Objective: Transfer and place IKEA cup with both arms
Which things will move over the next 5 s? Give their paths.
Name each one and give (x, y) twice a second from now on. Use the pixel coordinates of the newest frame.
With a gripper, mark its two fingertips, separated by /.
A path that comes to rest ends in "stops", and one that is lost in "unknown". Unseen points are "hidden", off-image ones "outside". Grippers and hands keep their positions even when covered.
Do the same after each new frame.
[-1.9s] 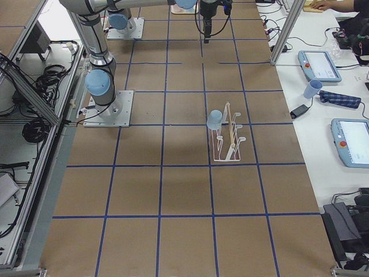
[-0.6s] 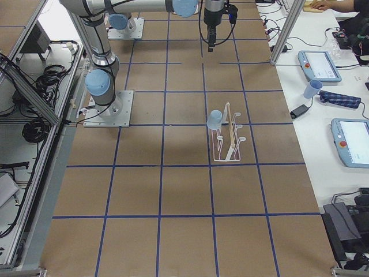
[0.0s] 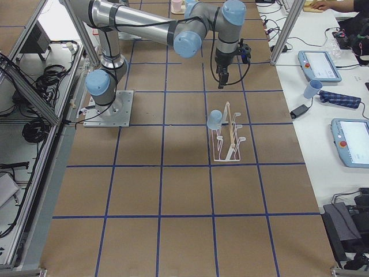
light blue cup: (214, 119) (214, 119) (214, 119) (214, 119) (214, 119) (214, 119) (214, 119) (215, 118) (215, 116) (215, 114) (209, 90)
robot's right gripper: (218, 71)/(220, 86) (220, 91)/(222, 106) (215, 103)/(217, 118) (213, 107)/(215, 122) (213, 110)/(216, 125) (214, 112)/(216, 124) (214, 111)/(216, 123) (215, 112)/(216, 123) (215, 112)/(216, 122) (215, 106)/(217, 117) (210, 87)/(212, 98)

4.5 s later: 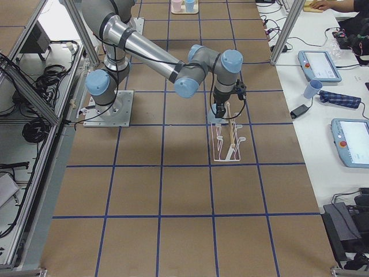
light blue cup: (215, 114) (208, 88) (202, 61) (195, 35) hidden hidden hidden hidden hidden hidden hidden
robot's right gripper: (215, 106)/(217, 116) (210, 85)/(211, 96) (202, 56)/(203, 69) (197, 20)/(196, 34) outside/(195, 2) outside outside stops

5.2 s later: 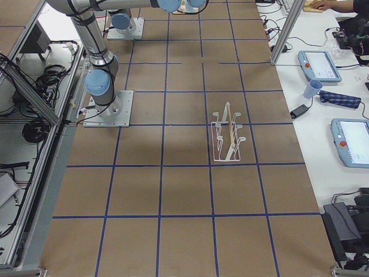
robot's right gripper: outside outside outside outside outside outside/(200, 1) (201, 14)/(199, 32) (200, 34)/(199, 48) (205, 39)/(205, 51) (206, 37)/(206, 48) (207, 35)/(208, 47)

